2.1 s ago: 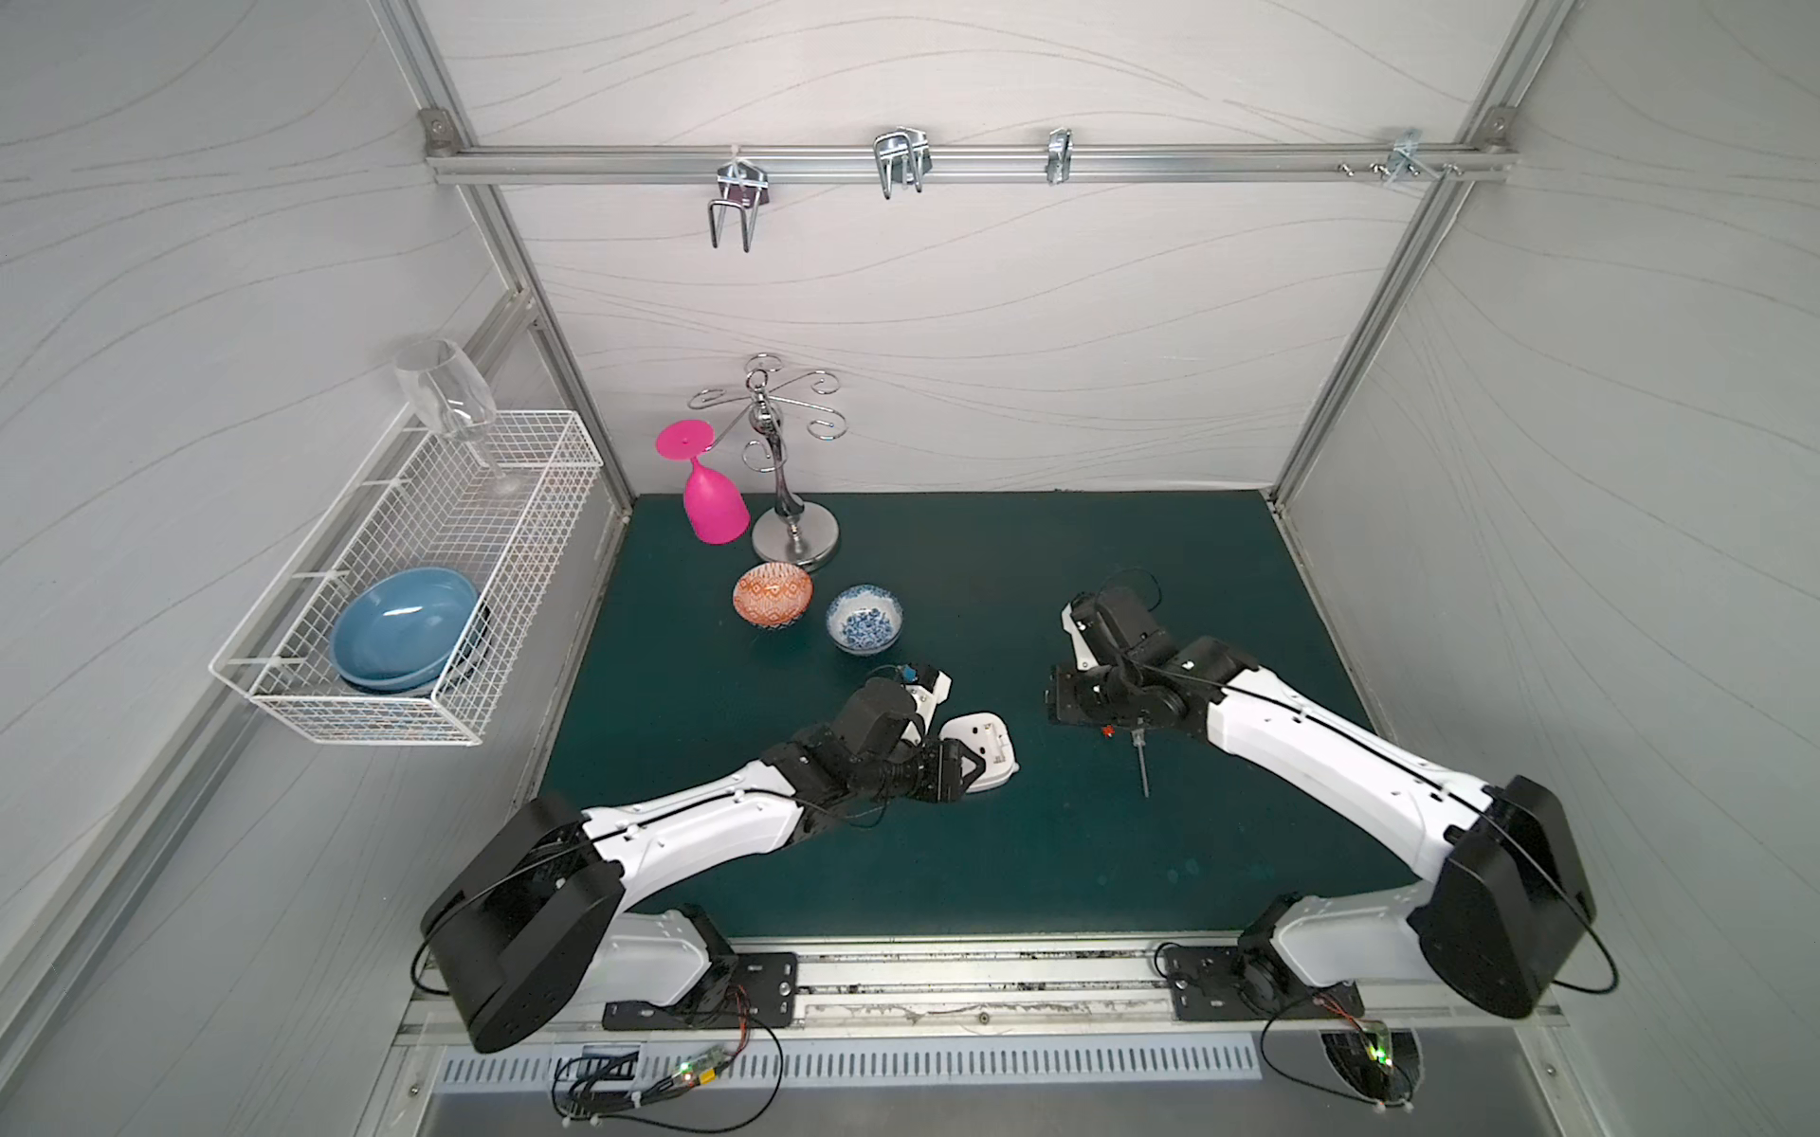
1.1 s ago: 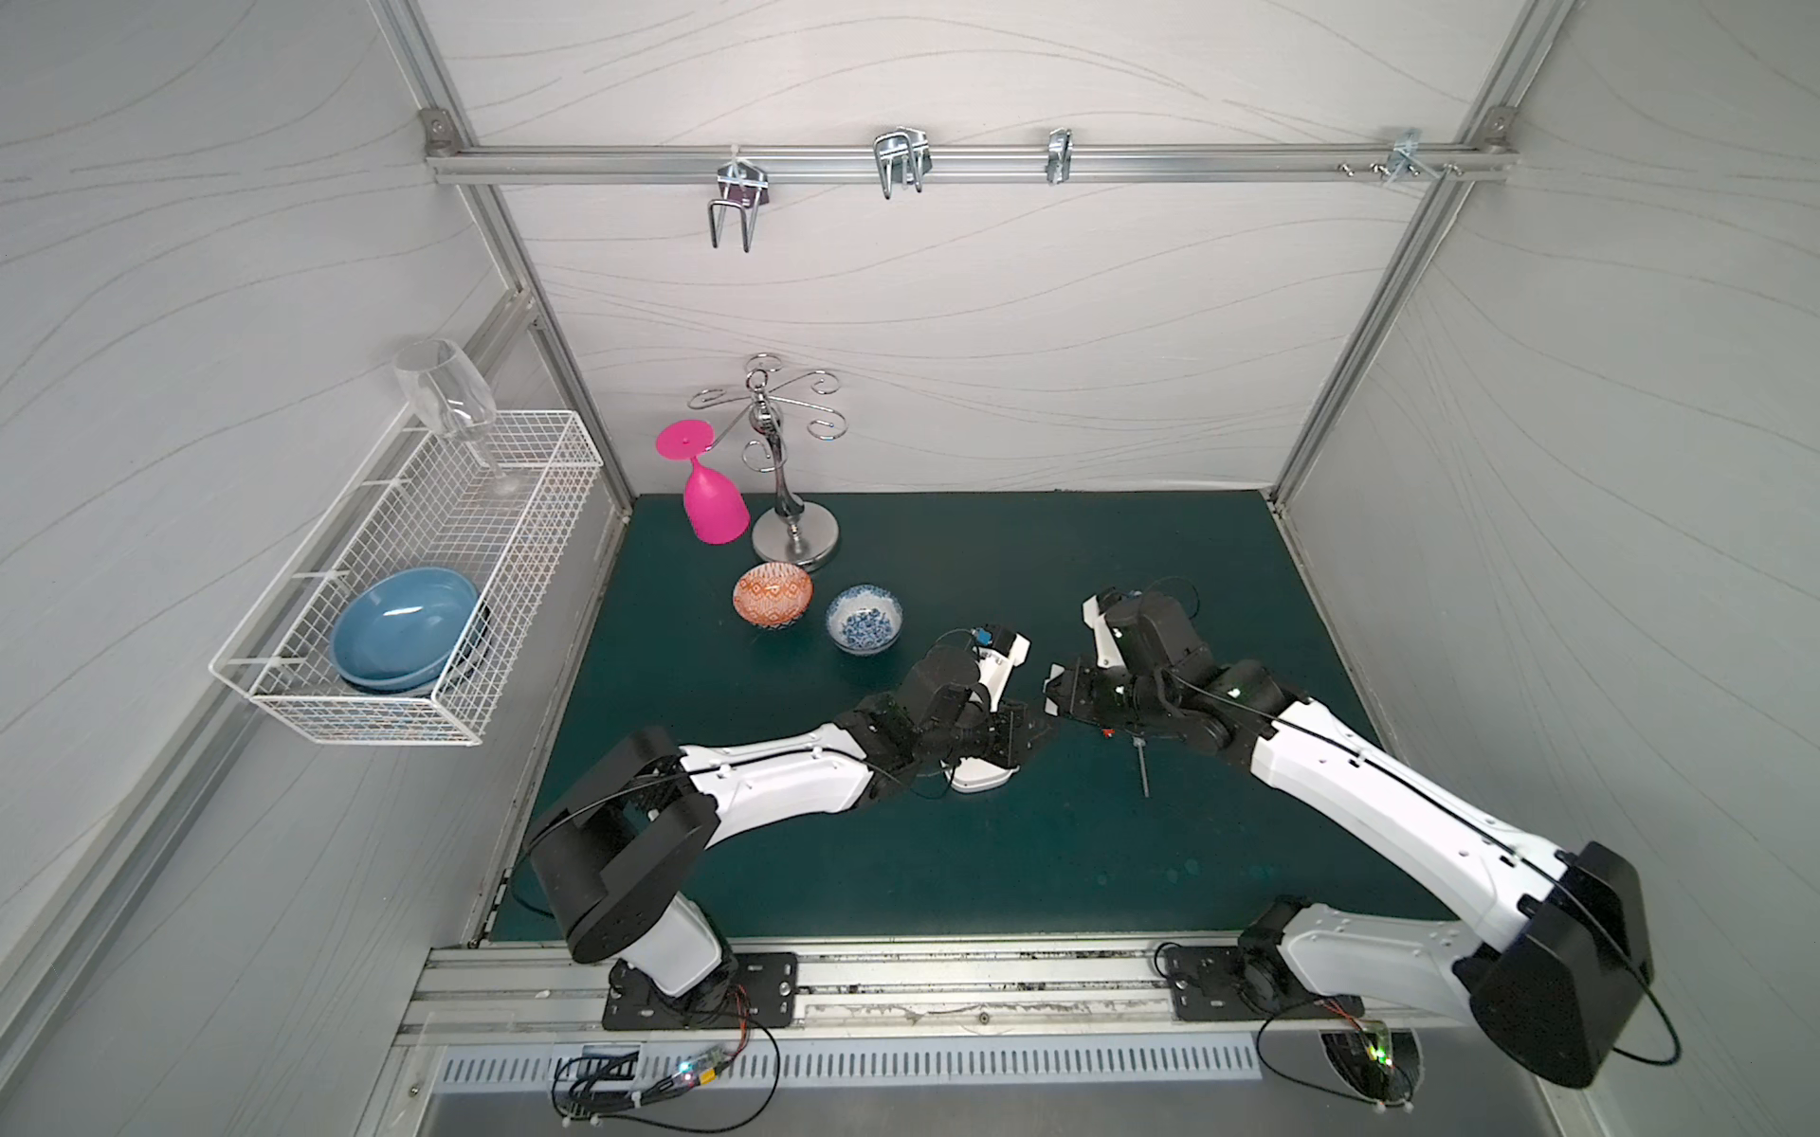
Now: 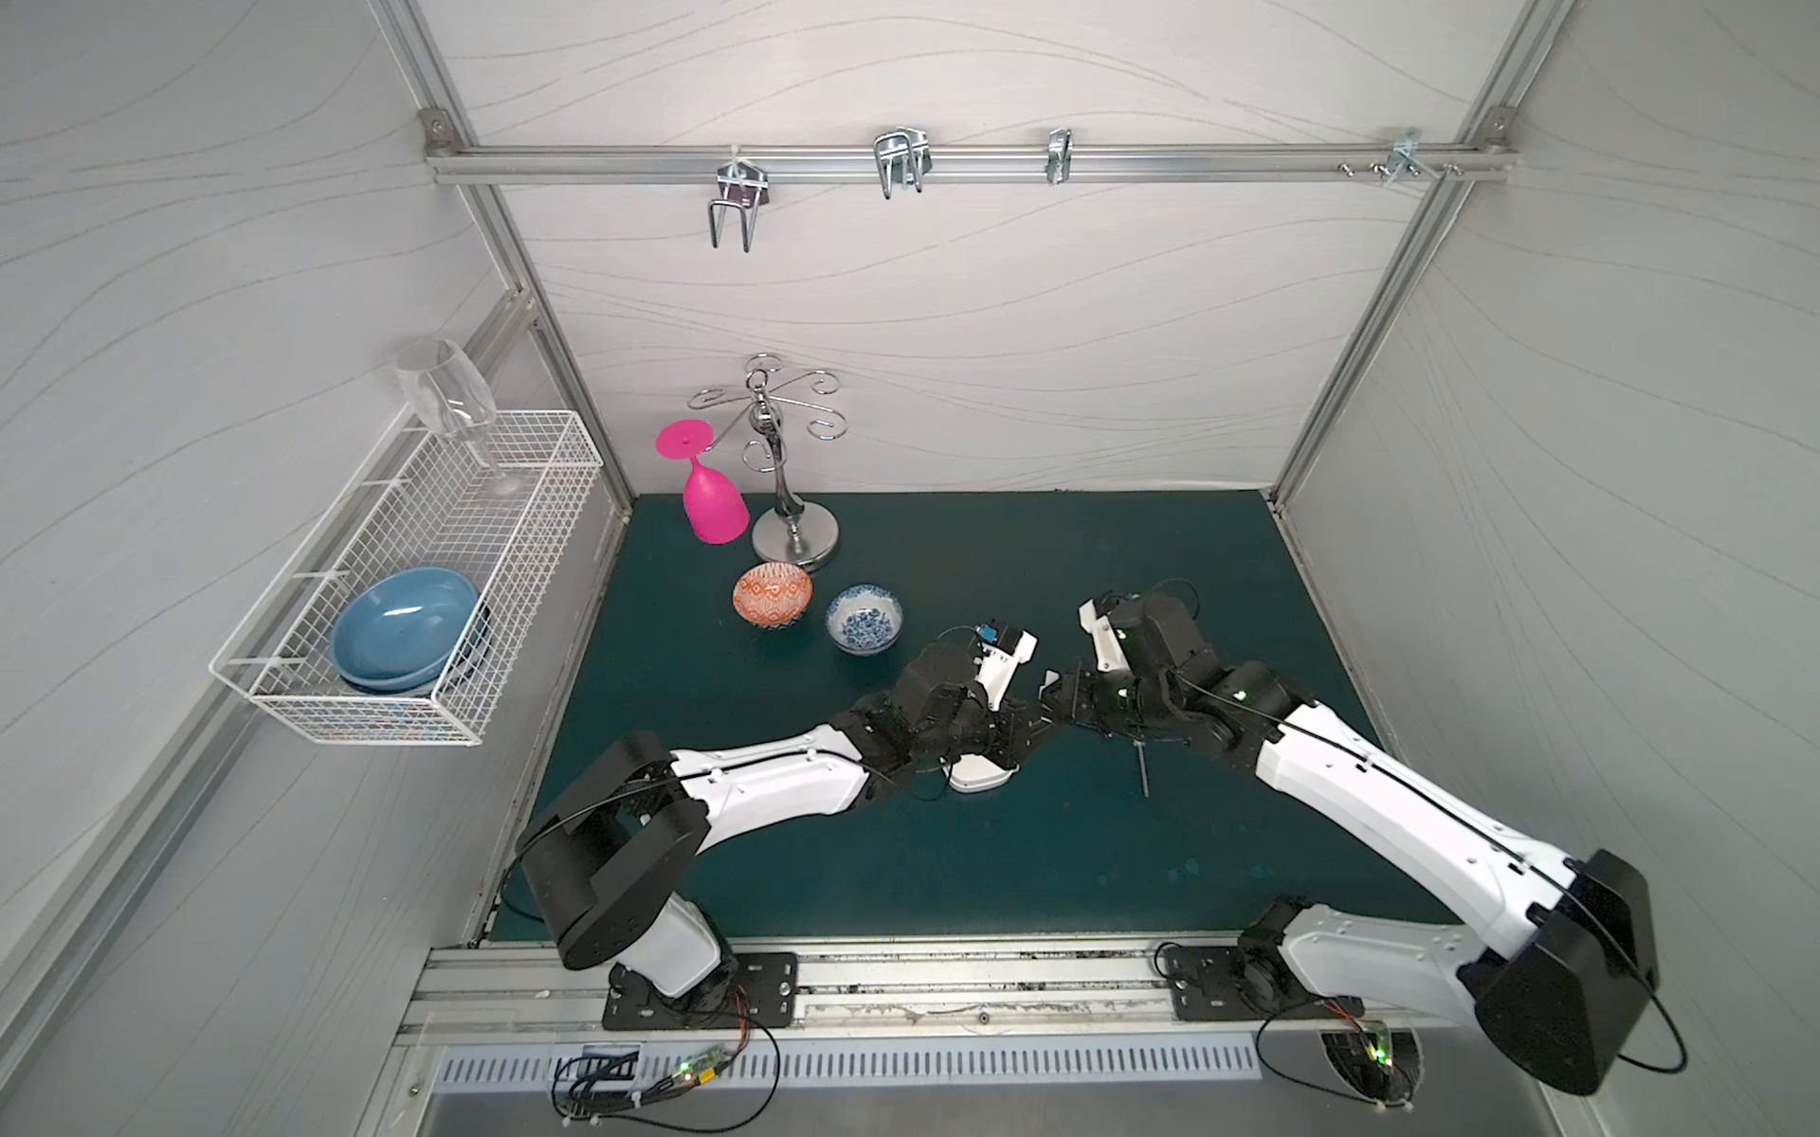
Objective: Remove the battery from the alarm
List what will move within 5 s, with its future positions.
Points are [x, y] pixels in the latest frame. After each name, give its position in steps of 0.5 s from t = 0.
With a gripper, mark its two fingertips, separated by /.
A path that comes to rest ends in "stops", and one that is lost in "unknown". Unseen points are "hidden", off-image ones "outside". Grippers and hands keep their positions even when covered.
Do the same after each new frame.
small white battery cover: [1046, 691] [1043, 696] [1030, 698] [1036, 721] [1045, 737] [1059, 731] [1075, 719] [1092, 708] [1046, 771] [1012, 813] [1010, 807]
left gripper: [1046, 722]/[1041, 705] [1046, 715]/[1039, 702] [1039, 701]/[1025, 685] [1043, 727]/[1034, 709] [1051, 745]/[1045, 728] [1035, 762]/[1024, 728] [1011, 782]/[992, 725] [987, 802]/[961, 722] [990, 825]/[979, 763] [999, 835]/[998, 793] [1014, 816]/[1011, 791]
right gripper: [1038, 699]/[1044, 685] [1065, 703]/[1062, 675] [1103, 710]/[1089, 670] [1095, 745]/[1075, 698] [1066, 744]/[1050, 710] [1072, 731]/[1061, 707] [1092, 719]/[1085, 702] [1112, 708]/[1109, 696] [1060, 768]/[1056, 756] [1021, 807]/[1015, 795] [1013, 799]/[1009, 785]

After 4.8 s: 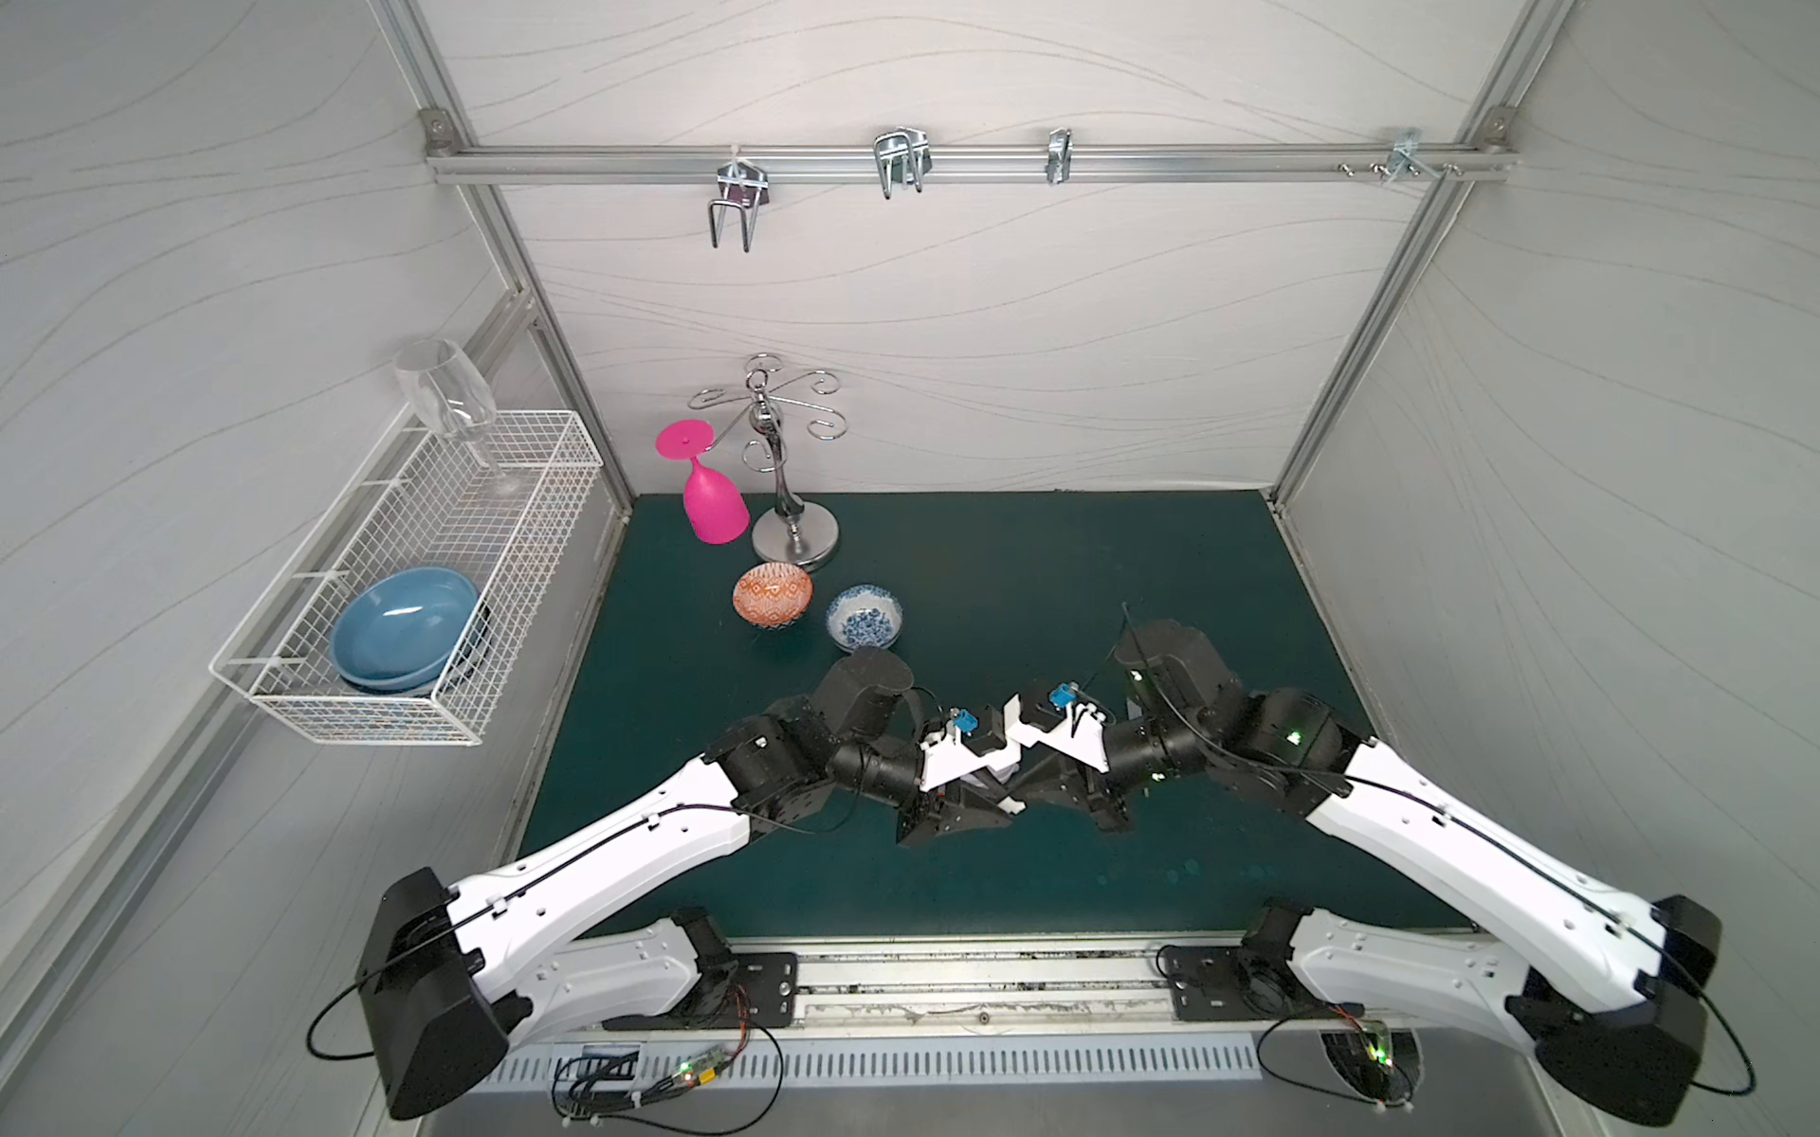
small white battery cover: [1010, 807] hidden hidden hidden hidden [992, 719] [993, 719] [1009, 733] [1026, 748] hidden hidden
left gripper: [1012, 821]/[1010, 793] [1018, 804]/[1012, 787] [1001, 790]/[992, 776] [999, 761]/[994, 749] [1000, 741]/[996, 730] [1004, 738]/[998, 727] [996, 738]/[990, 726] [958, 749]/[951, 732] [921, 760]/[912, 738] [924, 769]/[916, 750] [938, 765]/[929, 749]
right gripper: [1015, 802]/[1010, 787] [1010, 793]/[1007, 779] [1078, 719]/[1083, 694] [1040, 724]/[1041, 705] [1012, 729]/[1009, 716] [1004, 733]/[1002, 721] [1009, 735]/[1006, 721] [1021, 742]/[1019, 729] [1033, 749]/[1032, 737] [1021, 741]/[1021, 730] [1014, 737]/[1014, 727]

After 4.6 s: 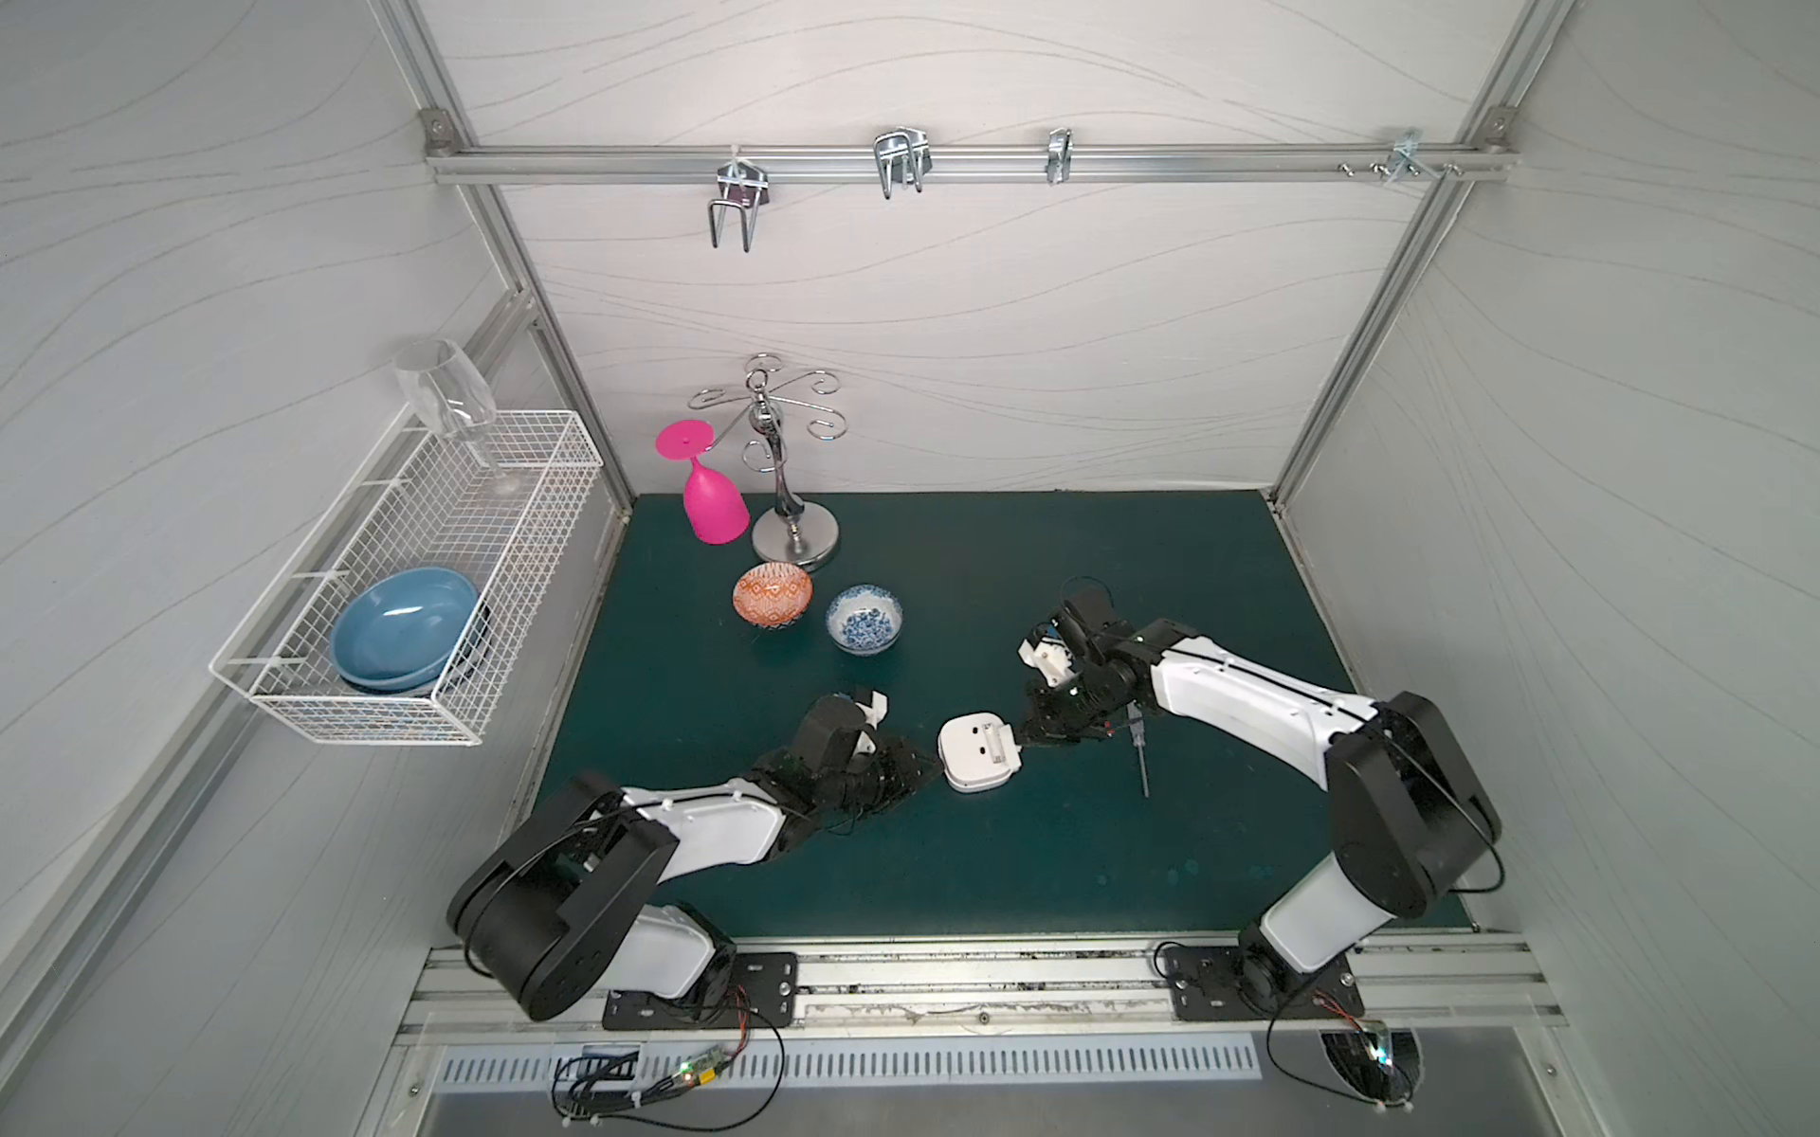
left gripper: [927, 770]/[919, 753] [940, 763]/[932, 749] [953, 756]/[945, 744] stops
right gripper: [1018, 739]/[1018, 728] [1013, 737]/[1013, 726] [1009, 734]/[1009, 725] [1007, 733]/[1007, 725] [1007, 733]/[1007, 725] [1004, 733]/[1004, 725] [1004, 733]/[1004, 725] [1004, 733]/[1004, 725] [1004, 733]/[1004, 725] [995, 731]/[995, 722] [981, 733]/[981, 725]

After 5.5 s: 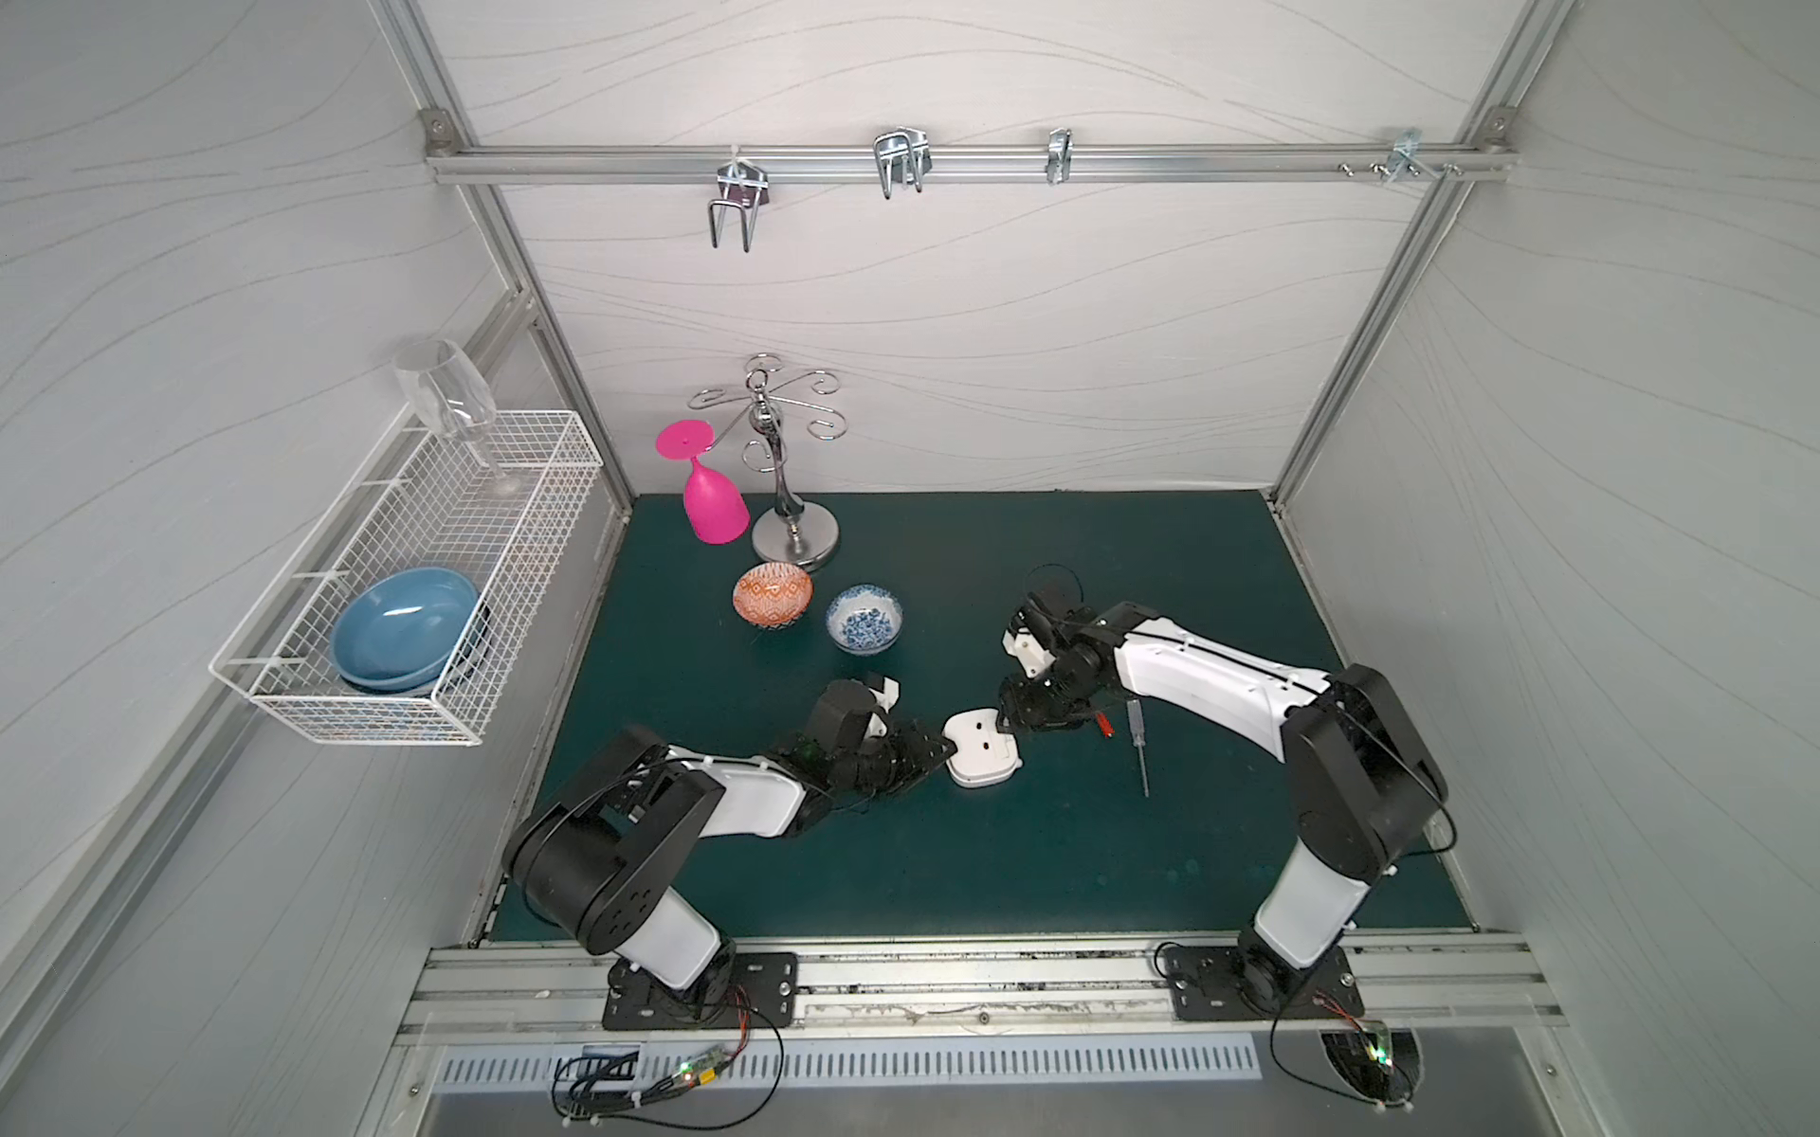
white alarm clock: [981, 748] [981, 748] [981, 748] [967, 751] [954, 754] [950, 756] [948, 756] [943, 753] [950, 737] hidden hidden
left gripper: [955, 750]/[947, 739] [953, 750]/[944, 739] [907, 756]/[896, 733] [893, 756]/[880, 733] [883, 756]/[869, 733] [889, 757]/[875, 735] [900, 757]/[888, 738] [918, 750]/[916, 731] [916, 748]/[932, 716] [962, 754]/[974, 721] [1039, 763]/[1034, 738]
right gripper: [998, 731]/[998, 719] [998, 736]/[995, 725] [1004, 733]/[998, 722] [991, 763]/[978, 741] [980, 788]/[959, 758] [975, 791]/[950, 765] [975, 794]/[952, 769] [974, 792]/[952, 772] [983, 772]/[965, 755] [1041, 751]/[1028, 724] [1130, 728]/[1124, 684]

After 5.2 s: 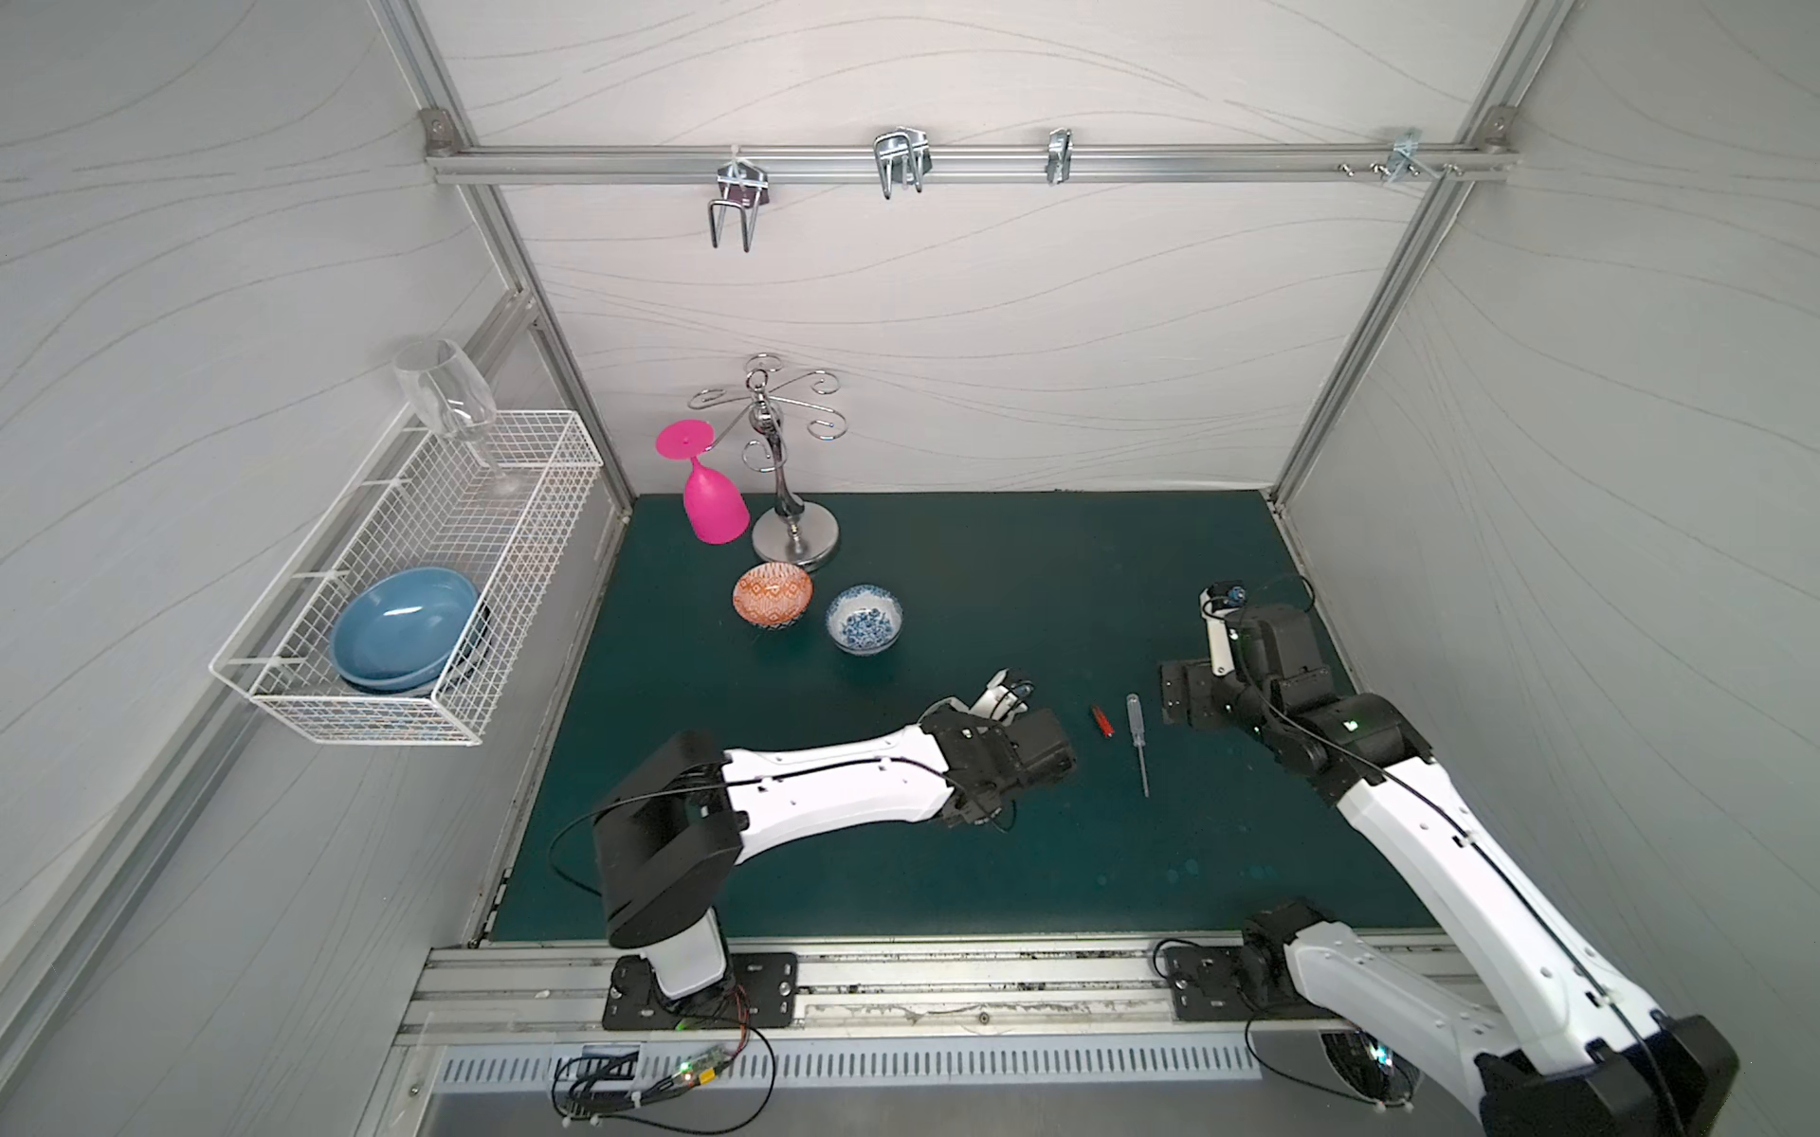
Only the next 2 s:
left gripper: [1069, 767]/[1058, 745] [1115, 793]/[1103, 770] [1024, 799]/[1038, 759] [918, 750]/[880, 728] [812, 701]/[723, 697]
right gripper: [1166, 719]/[1163, 668] [1177, 722]/[1177, 671] [1200, 702]/[1206, 662] [1190, 688]/[1197, 653] [1179, 674]/[1188, 644]

